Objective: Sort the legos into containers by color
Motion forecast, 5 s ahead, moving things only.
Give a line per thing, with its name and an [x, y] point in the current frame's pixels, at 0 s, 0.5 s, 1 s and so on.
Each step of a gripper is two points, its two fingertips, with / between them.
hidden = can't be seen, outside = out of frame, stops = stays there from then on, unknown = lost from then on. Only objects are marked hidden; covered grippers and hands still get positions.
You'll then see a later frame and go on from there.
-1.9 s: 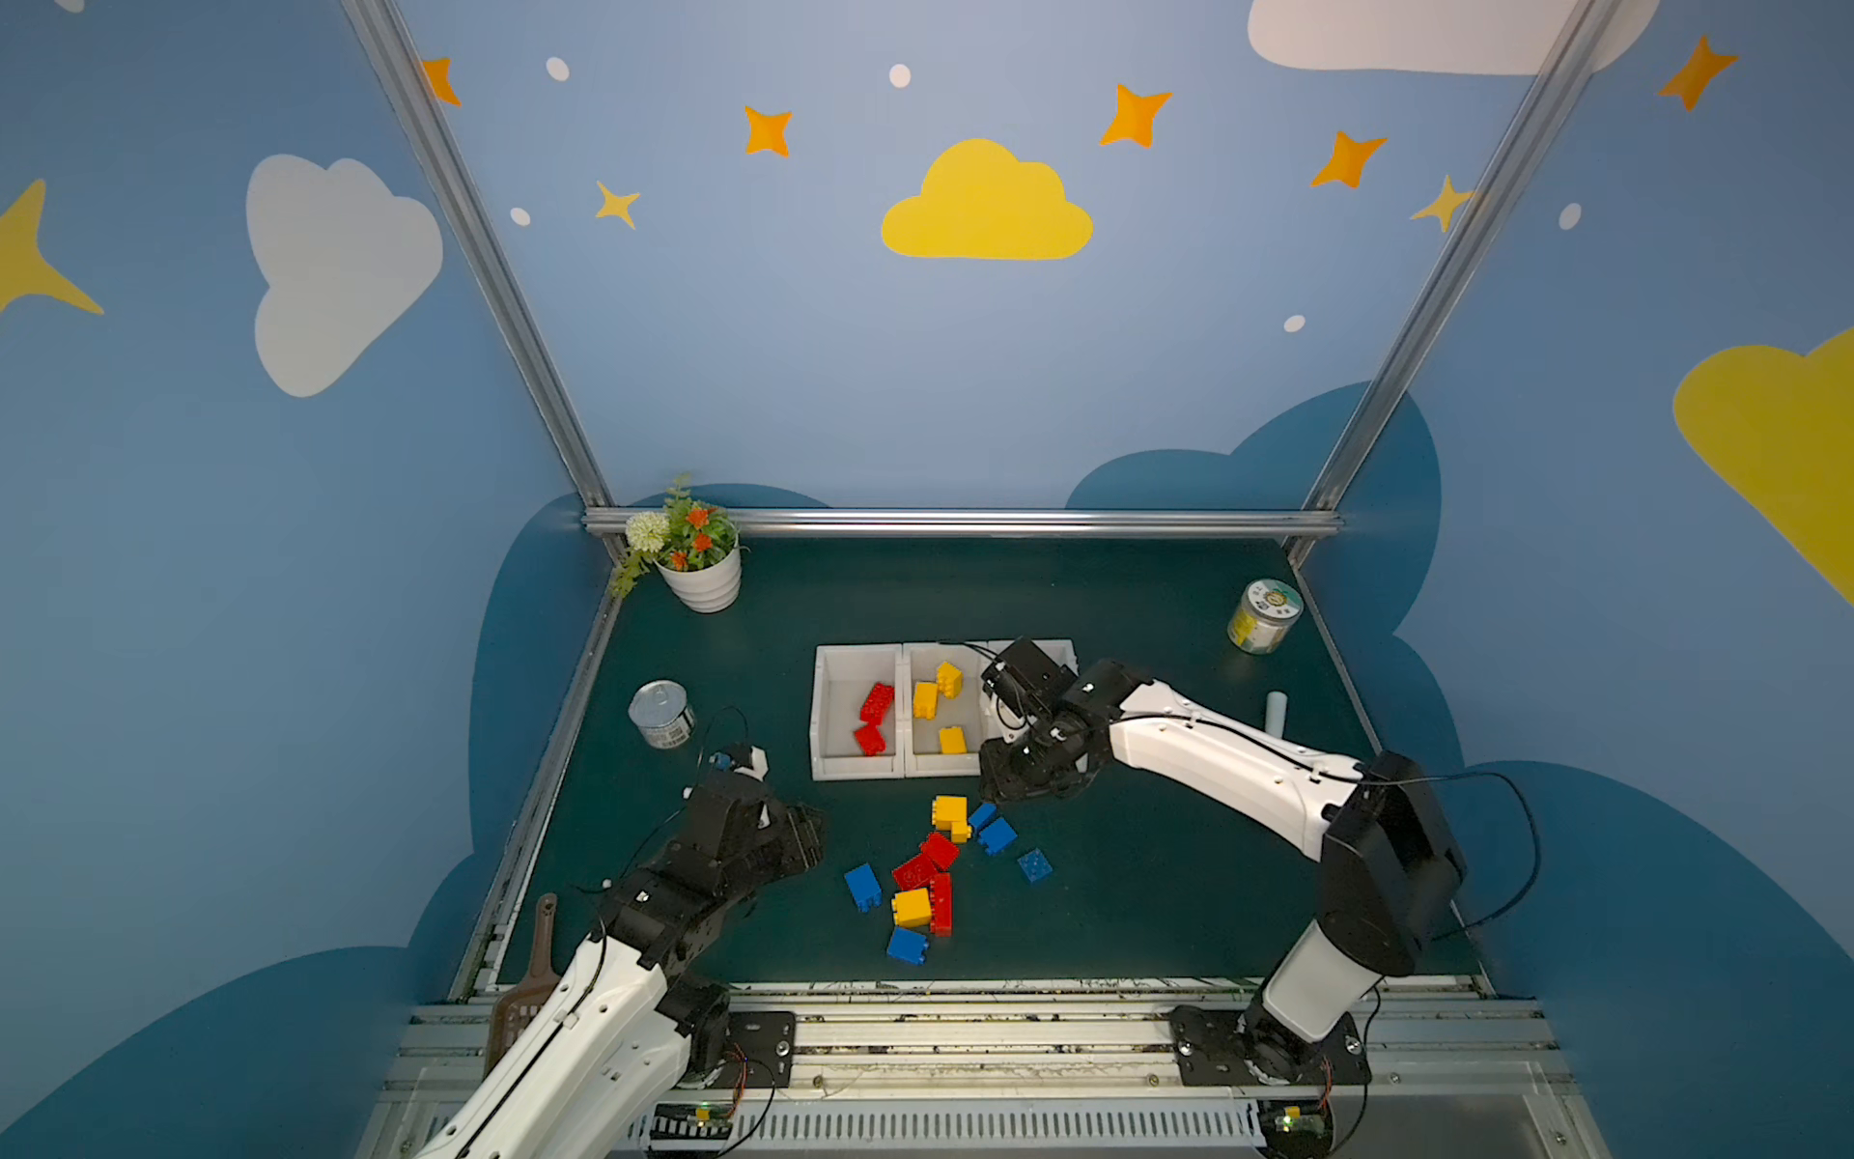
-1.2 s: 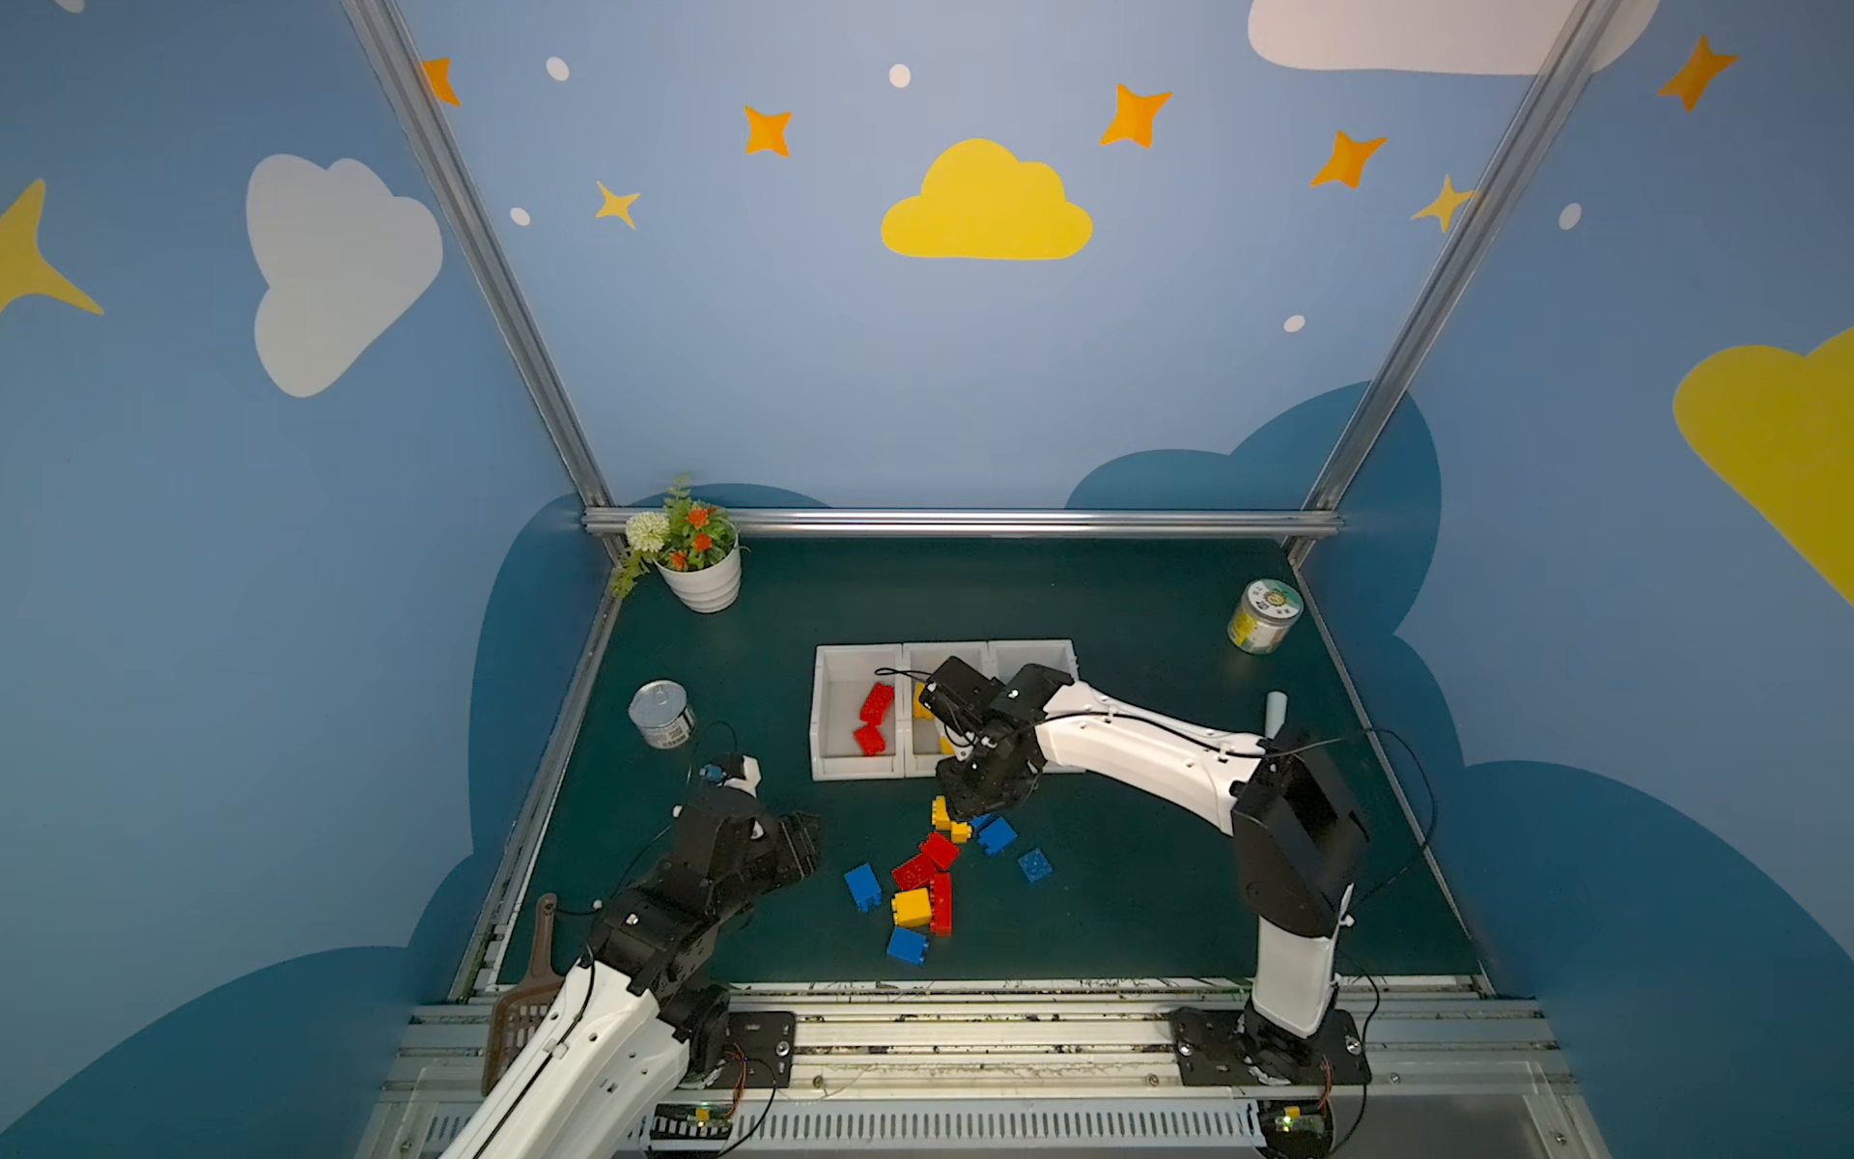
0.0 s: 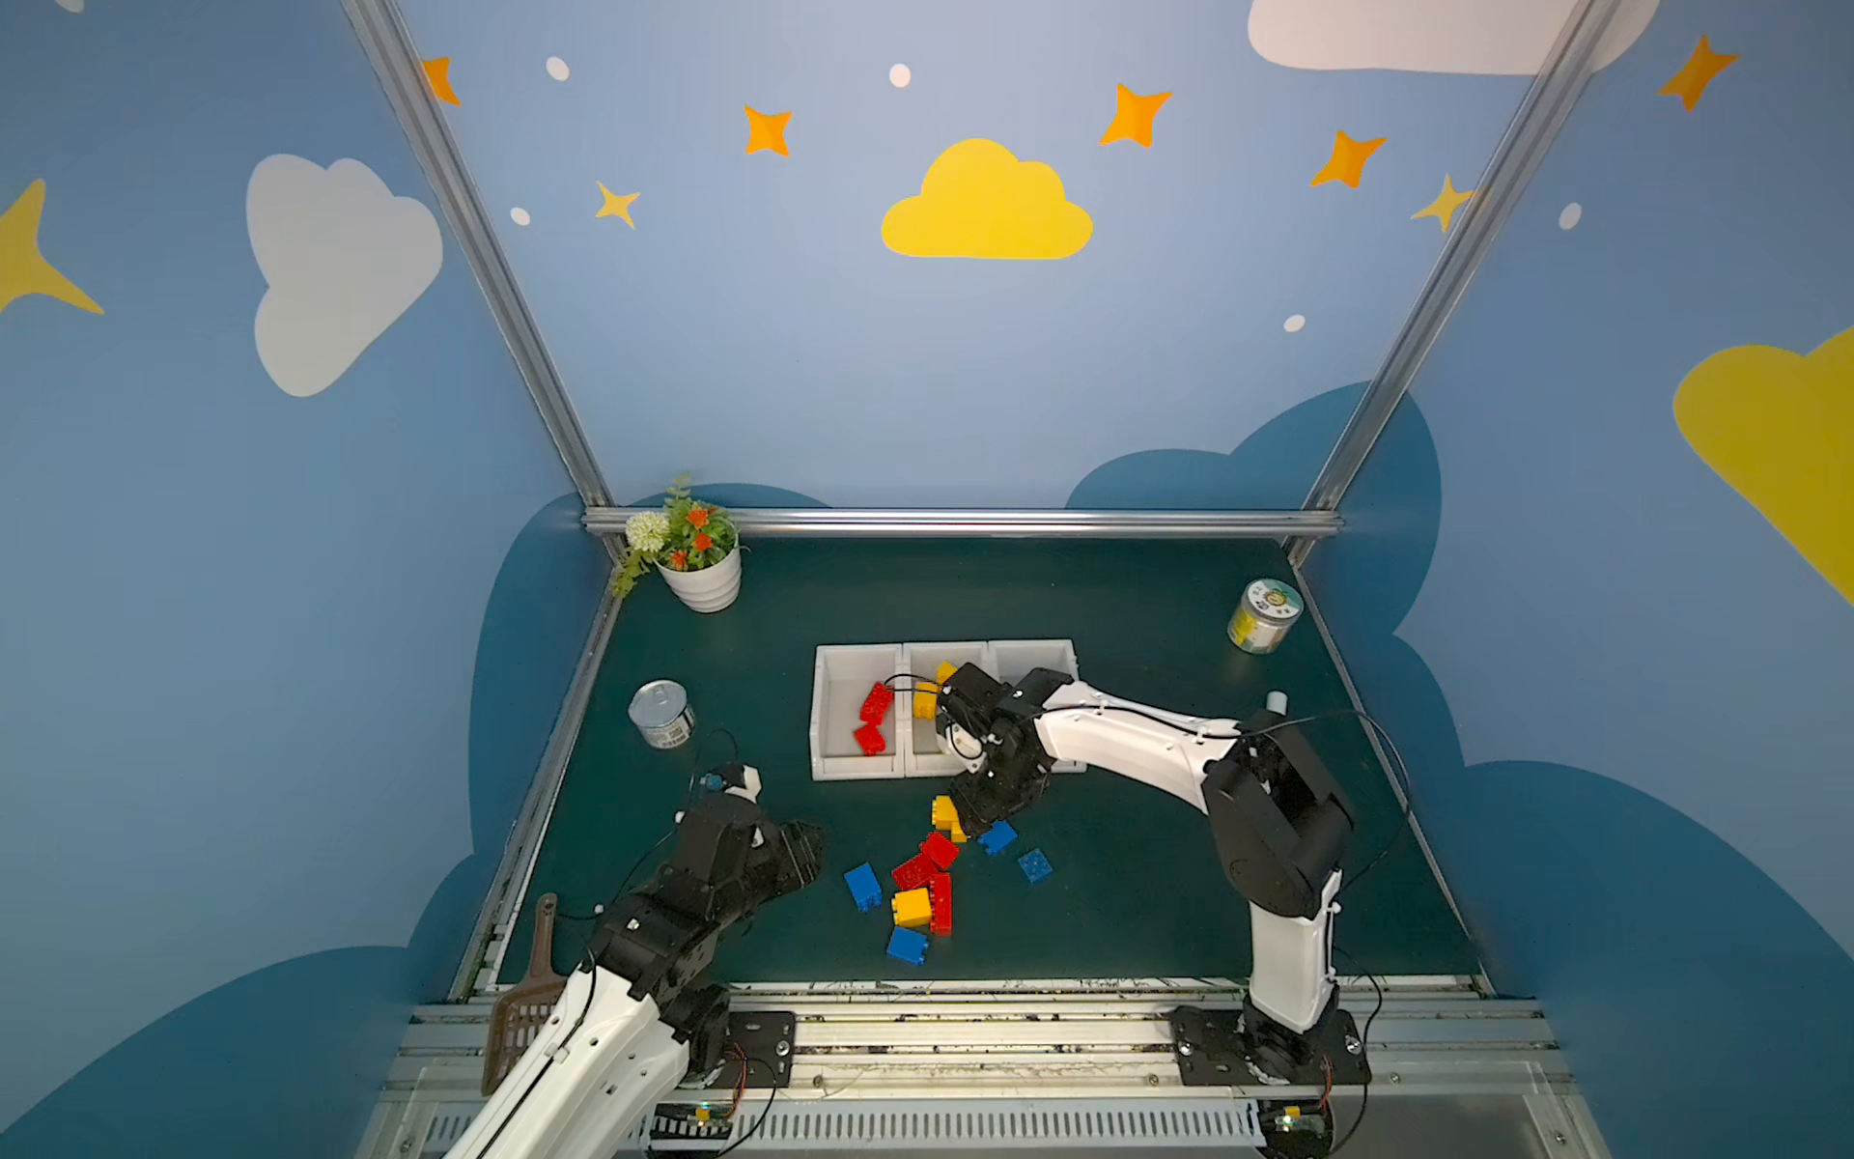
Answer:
right gripper: [959, 806]/[982, 829] [970, 797]/[994, 817] [975, 791]/[1001, 813] [976, 788]/[1003, 811] [983, 791]/[1011, 815] stops

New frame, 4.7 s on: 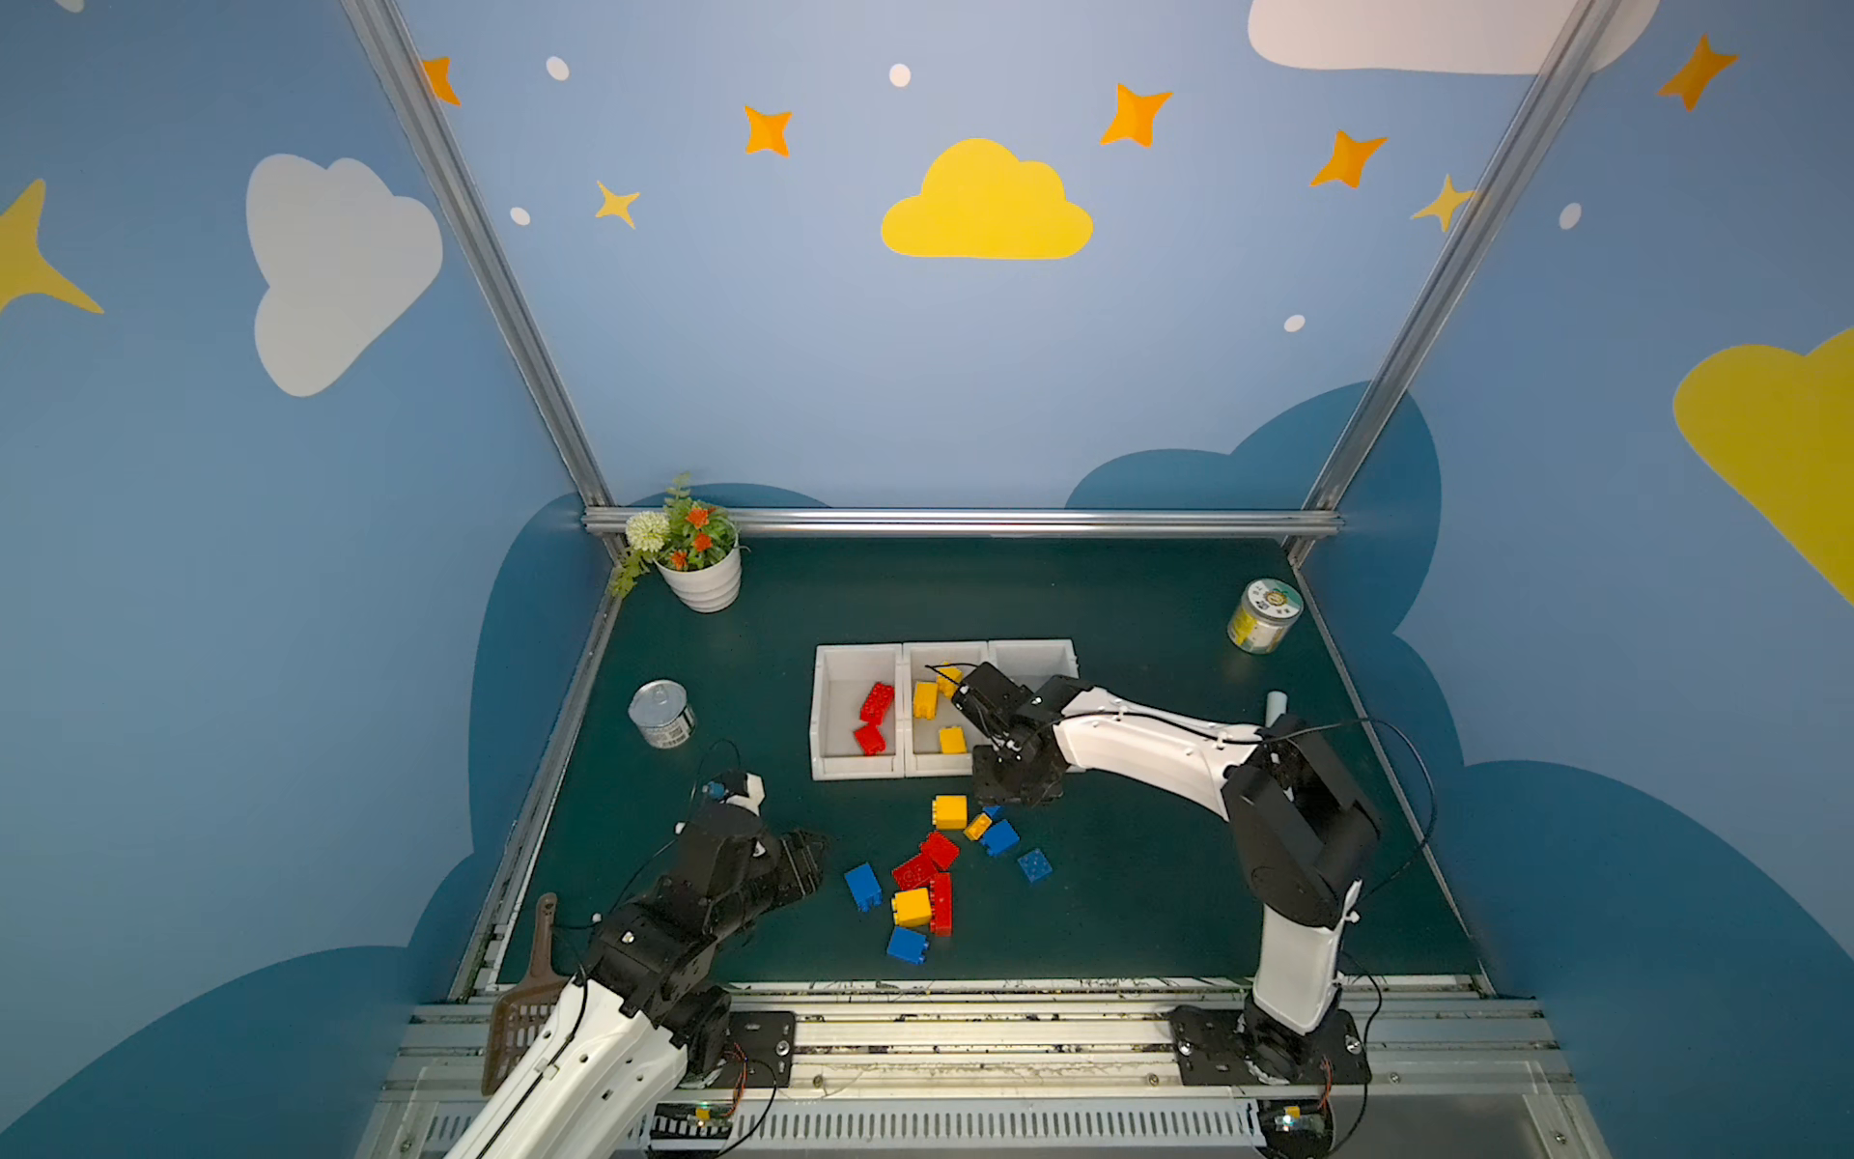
narrow blue lego brick: [994, 811] [1006, 817] [1023, 803] hidden [1043, 710] [1043, 710] [1043, 710] [1043, 710] [1043, 710] [1043, 700] [1043, 690]
large blue lego brick: [863, 887] [863, 887] [863, 887] [863, 887] [863, 887] [863, 887] hidden hidden hidden hidden [1057, 733]
left gripper: [817, 834]/[817, 878] [817, 836]/[817, 880] [817, 837]/[817, 881] [823, 840]/[826, 887] [846, 843]/[846, 890] [867, 864]/[852, 902] [876, 865]/[856, 897] [921, 805]/[903, 835] [1023, 688]/[1007, 719] [1036, 675]/[1020, 710] [979, 676]/[970, 719]
right gripper: [979, 794]/[1014, 808] [992, 803]/[1023, 814] [1008, 794]/[1034, 803] [1031, 701]/[1057, 713] [1028, 693]/[1060, 704] [1062, 709]/[1079, 737] [1088, 717]/[1099, 753] [1116, 725]/[1124, 764] [1153, 751]/[1159, 793] [1162, 763]/[1167, 808] [1104, 768]/[1113, 808]

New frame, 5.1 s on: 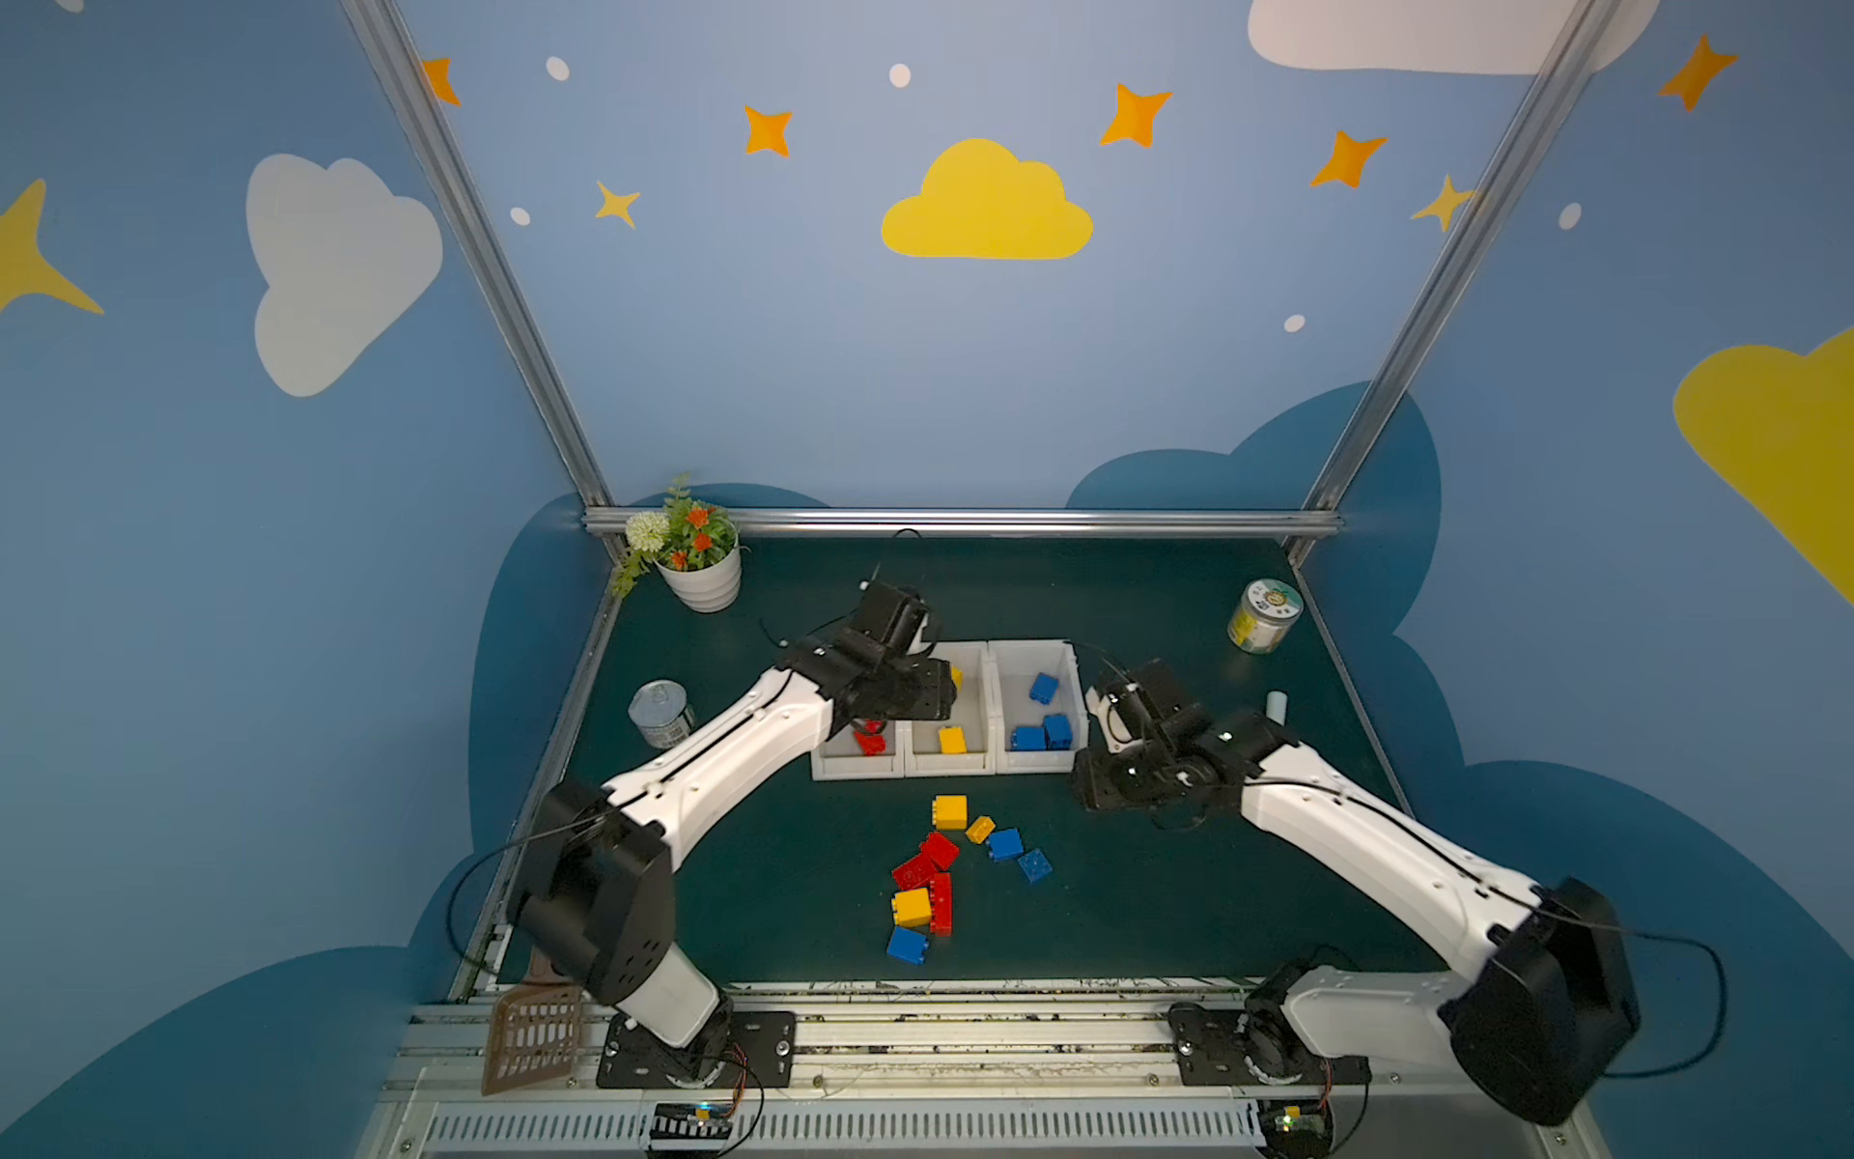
yellow lego brick: [950, 811] [950, 811] [950, 811] [953, 817] [959, 703] stops
left gripper: [953, 675]/[947, 719] [826, 768]/[823, 817] [802, 808]/[802, 858] [802, 808]/[802, 858] [811, 811]/[811, 858] [819, 811]/[819, 858] [844, 828]/[847, 874] [899, 869]/[889, 907] [921, 879]/[889, 895] [936, 880]/[893, 884] [932, 880]/[897, 881]
right gripper: [1078, 771]/[1089, 808] [944, 782]/[970, 814] [927, 800]/[968, 808] [936, 811]/[970, 808] [938, 700]/[976, 697] [933, 706]/[982, 703] [971, 707]/[987, 742] [1034, 772]/[1045, 810] [1047, 777]/[1056, 817] stops

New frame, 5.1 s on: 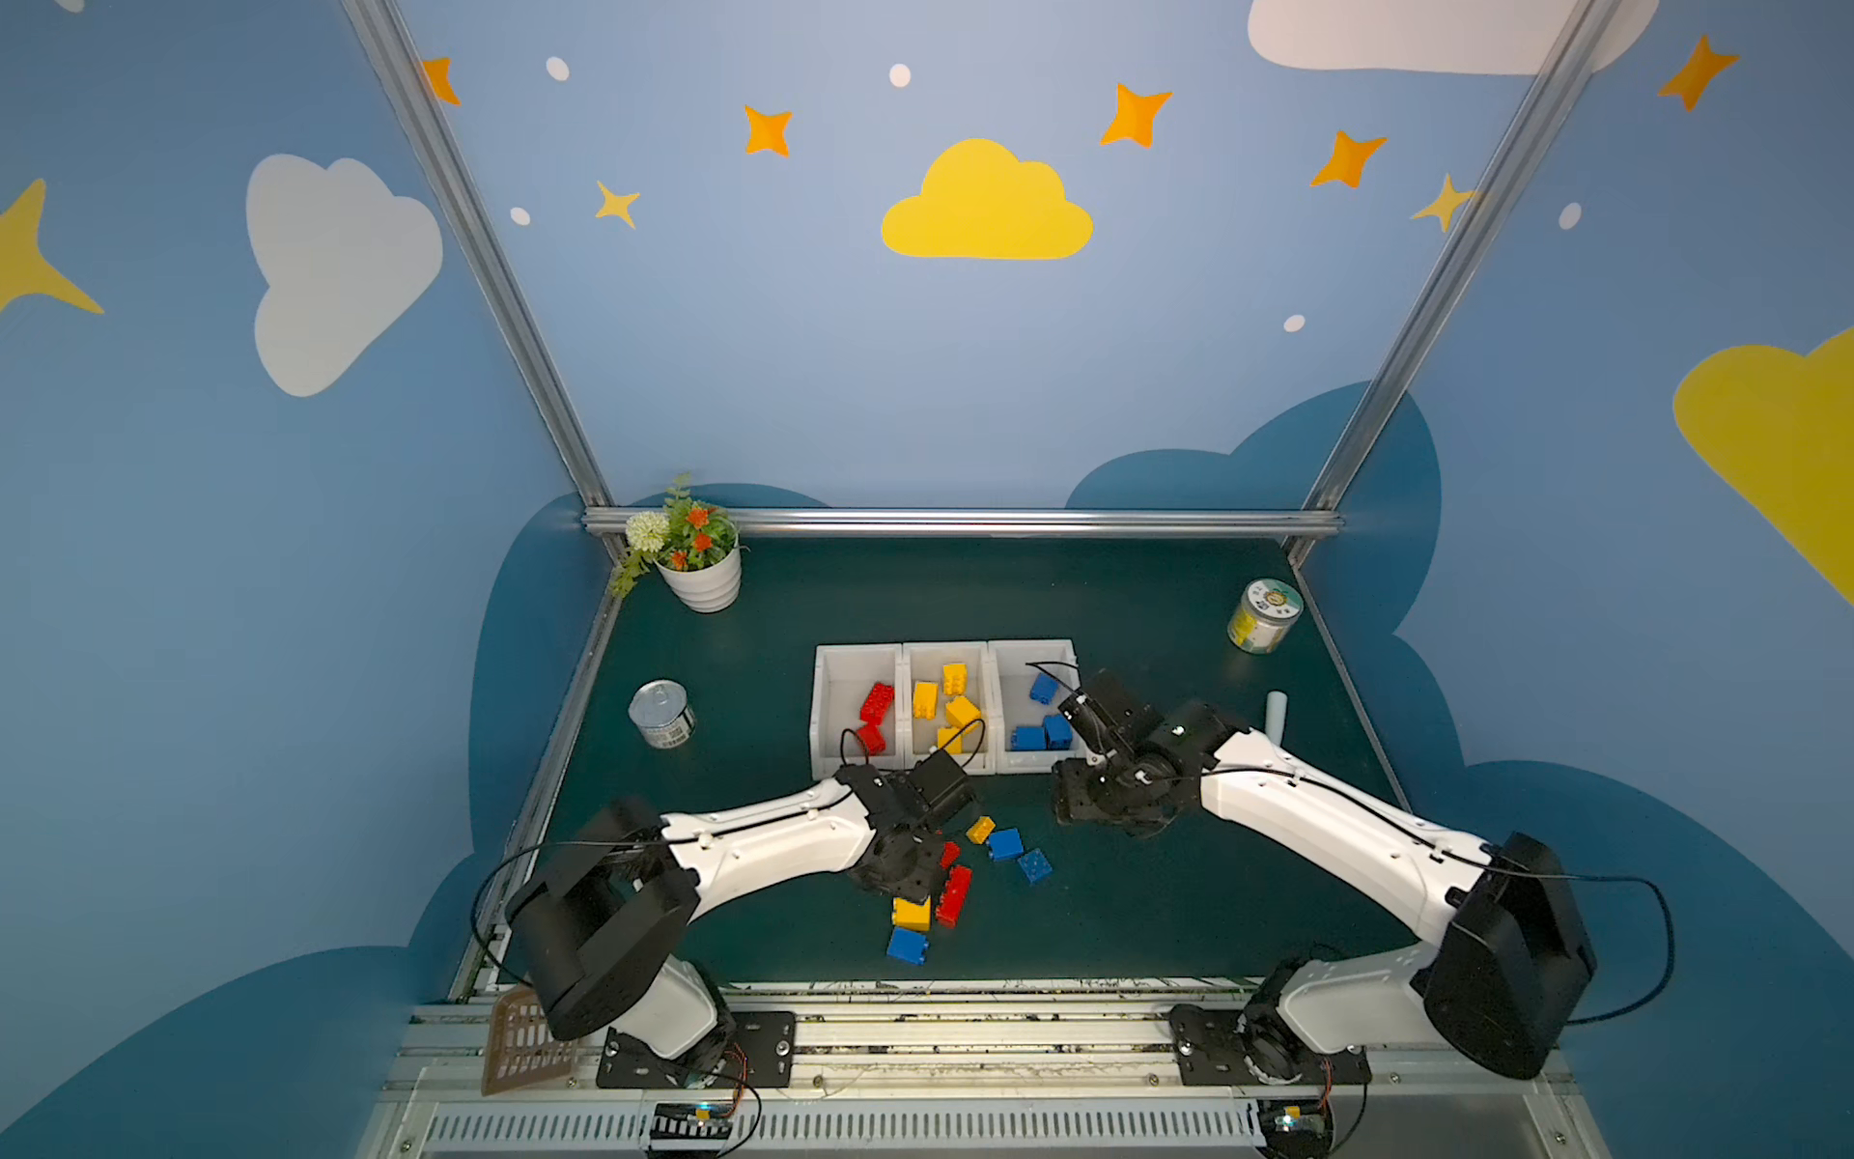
long red lego brick: [953, 895] [953, 895] [953, 895] [953, 895] [953, 895] [954, 896] [956, 898] [974, 892] [935, 814] [871, 702] [854, 713]
left gripper: [930, 881]/[898, 881] [925, 871]/[893, 871] [901, 822]/[870, 823] [862, 735]/[829, 740] [864, 719]/[826, 731] [849, 719]/[837, 760] [822, 777]/[820, 825] [814, 791]/[817, 837] stops
right gripper: [1054, 779]/[1063, 820] [1055, 779]/[1063, 820] [1058, 779]/[1064, 820] [1061, 780]/[1067, 821] [1051, 790]/[1062, 832] [993, 831]/[1016, 861] [948, 873]/[983, 890] [956, 889]/[985, 889] [919, 811]/[948, 812] [856, 699]/[886, 702] [843, 700]/[880, 708]

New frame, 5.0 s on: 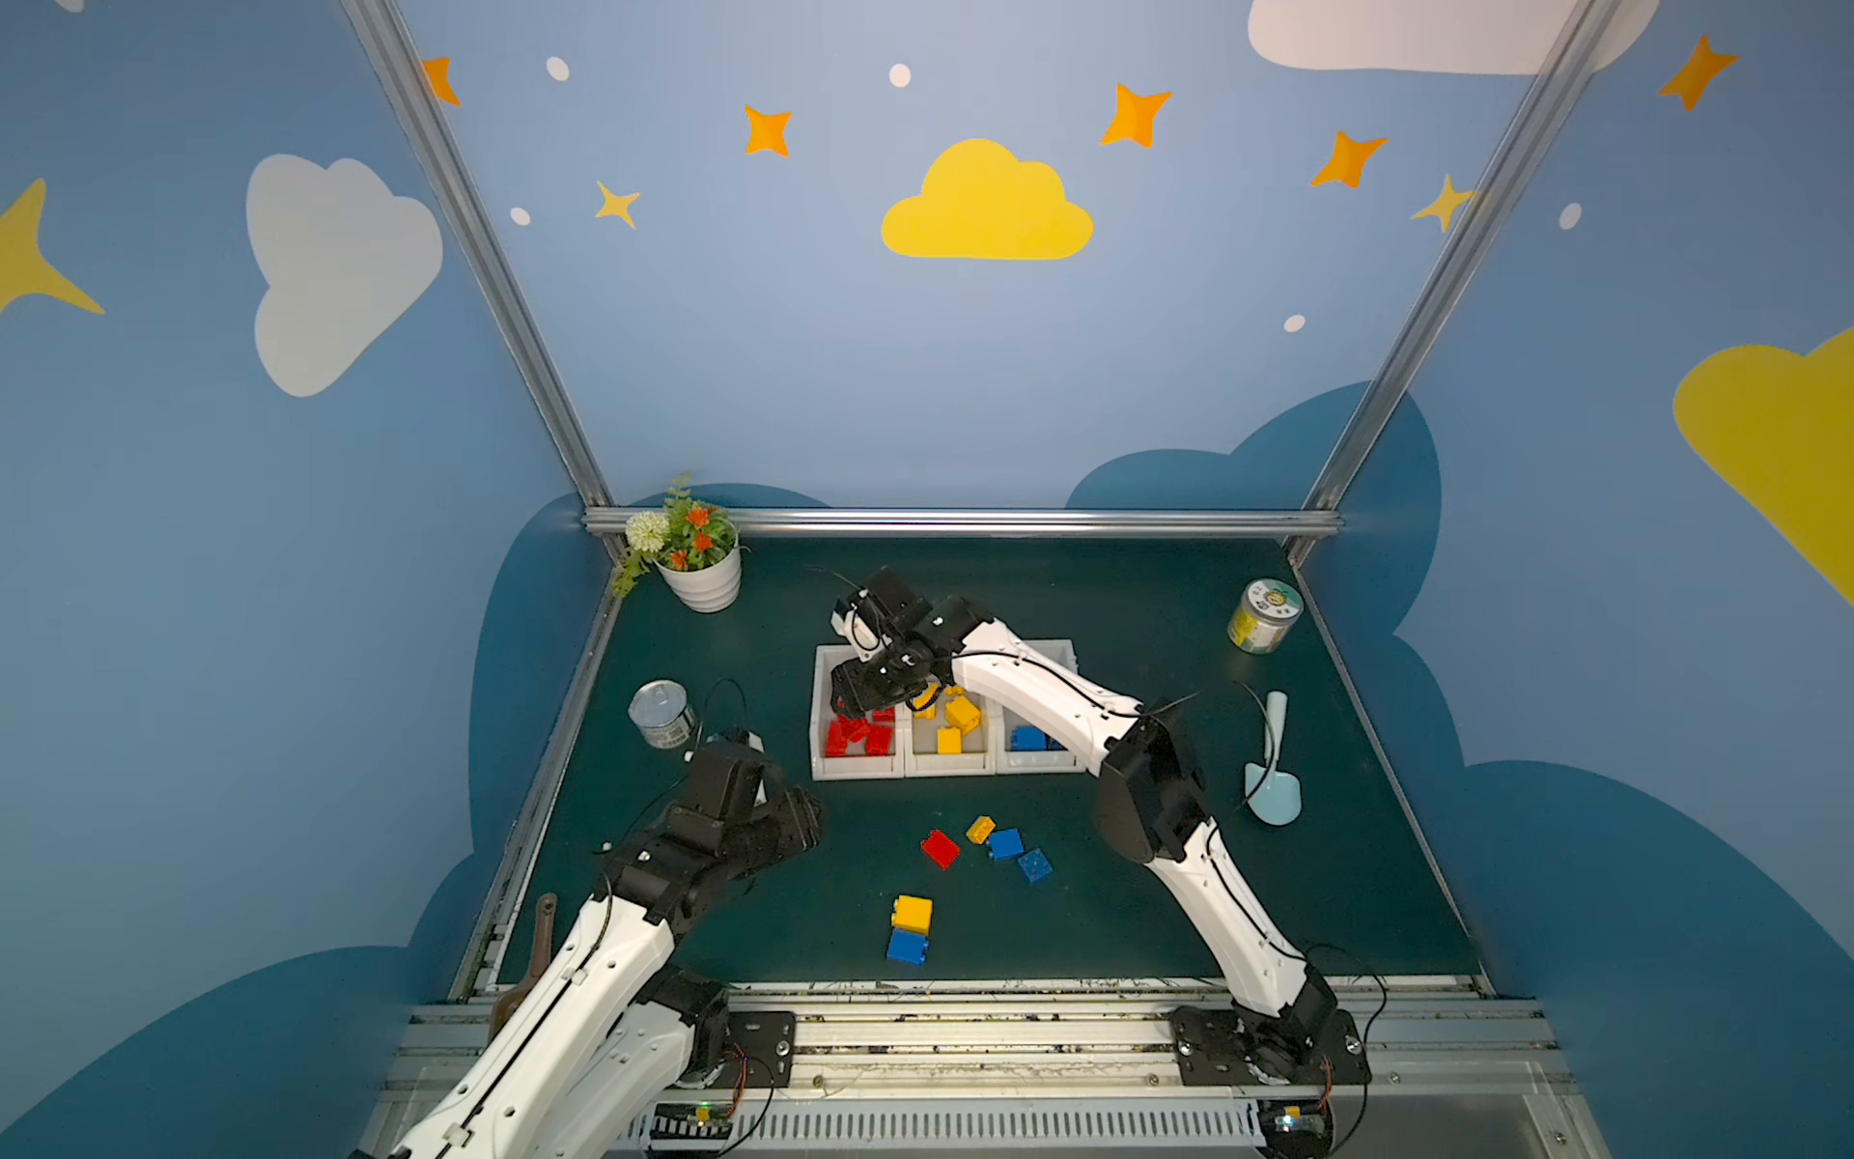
small yellow lego brick: [982, 829] [982, 829] hidden hidden hidden hidden [936, 719] stops
left gripper: [811, 797]/[814, 843] [866, 811]/[863, 858] [929, 814]/[911, 848] [991, 817]/[958, 839] [994, 808]/[971, 826] [994, 747]/[973, 767] [965, 715]/[938, 726] [928, 712]/[906, 738] [888, 736]/[875, 777] [860, 770]/[853, 815] [840, 794]/[837, 840]
right gripper: [837, 704]/[875, 710] [930, 646]/[950, 681] [1030, 698]/[1045, 737] [1131, 749]/[1140, 792] [1147, 756]/[1153, 800] [1145, 756]/[1150, 800] [1137, 766]/[1145, 809] [1087, 792]/[1099, 834] [1031, 832]/[1056, 858] [1010, 833]/[1042, 847] [1008, 801]/[1035, 815]

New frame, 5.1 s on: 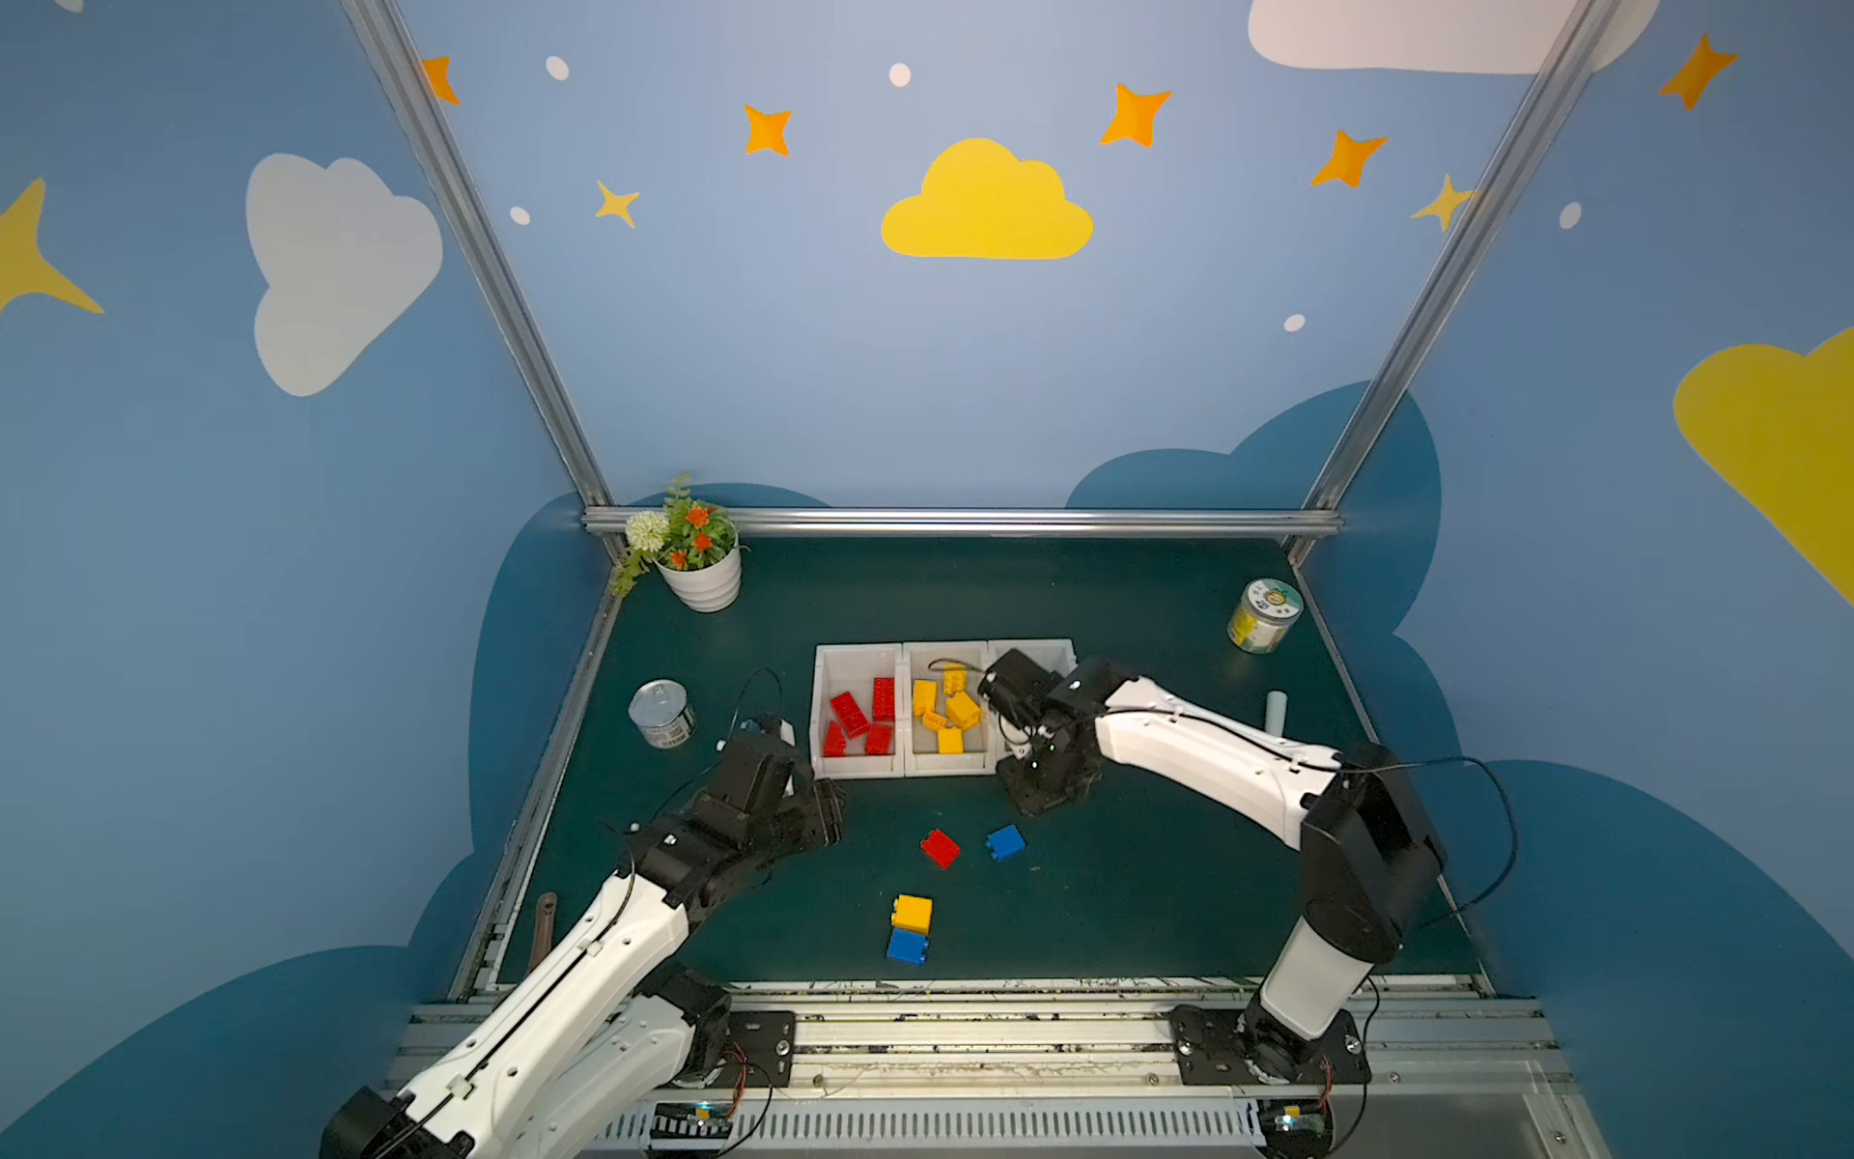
left gripper: [837, 797]/[834, 843] [831, 818]/[831, 864] [833, 832]/[833, 876] [859, 863]/[854, 908] [901, 898]/[888, 941] [933, 928]/[909, 960] [932, 950]/[895, 961] [935, 937]/[901, 940] [951, 881]/[919, 882] [998, 774]/[967, 777] [1052, 693]/[1023, 704]
right gripper: [1008, 797]/[1034, 811] [1016, 704]/[1040, 719] [1012, 683]/[1035, 705] [1038, 693]/[1054, 726] [1067, 715]/[1078, 753] [1083, 735]/[1092, 773] [1084, 741]/[1093, 778] [1089, 744]/[1098, 782] [1099, 743]/[1108, 780] stops

